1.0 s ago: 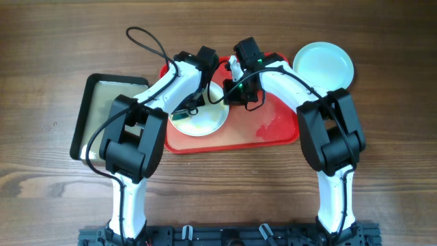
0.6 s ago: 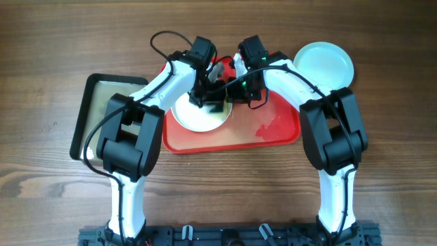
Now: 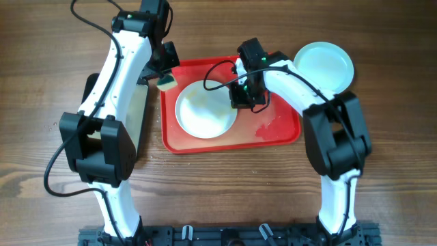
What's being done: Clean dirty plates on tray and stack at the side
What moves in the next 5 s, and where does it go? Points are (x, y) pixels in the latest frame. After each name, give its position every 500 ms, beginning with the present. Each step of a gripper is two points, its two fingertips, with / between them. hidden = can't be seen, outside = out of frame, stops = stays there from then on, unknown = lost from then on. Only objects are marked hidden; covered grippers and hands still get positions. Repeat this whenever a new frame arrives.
white plate: (206, 109) (254, 66) (255, 63) (255, 63) (255, 63) (258, 72) (280, 72) (315, 68) (324, 68) stops
green and yellow sponge: (167, 82) (175, 91) (178, 91) (178, 91) (178, 91) (179, 92) (178, 93) (175, 94) (129, 116) (111, 126) (111, 126)
robot's left gripper: (166, 73)/(166, 73) (176, 83)/(176, 83) (179, 84)/(179, 84) (179, 84)/(179, 84) (179, 84)/(179, 84) (179, 84)/(179, 84) (180, 83)/(180, 83) (180, 82)/(180, 82) (114, 110)/(114, 110) (96, 107)/(112, 97) (86, 89)/(122, 68)
robot's right gripper: (235, 106)/(235, 106) (277, 69)/(277, 69) (270, 61)/(270, 61) (271, 61)/(271, 61) (270, 61)/(271, 61) (266, 73)/(266, 72) (358, 61)/(359, 62) (310, 80)/(322, 86) (276, 91)/(288, 93) (281, 92)/(297, 94) (310, 79)/(347, 81)

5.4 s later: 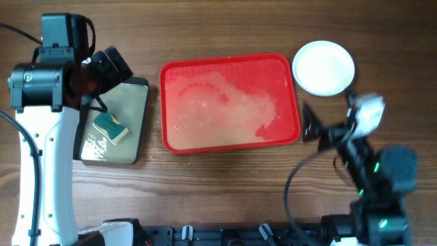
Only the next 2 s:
robot's left gripper: (86, 90)/(122, 68) (86, 90)/(122, 68) (80, 92)/(117, 69) (99, 132)/(128, 120) (104, 136)/(133, 125)
robot's right gripper: (303, 105)/(342, 92) (287, 138)/(321, 122) stops

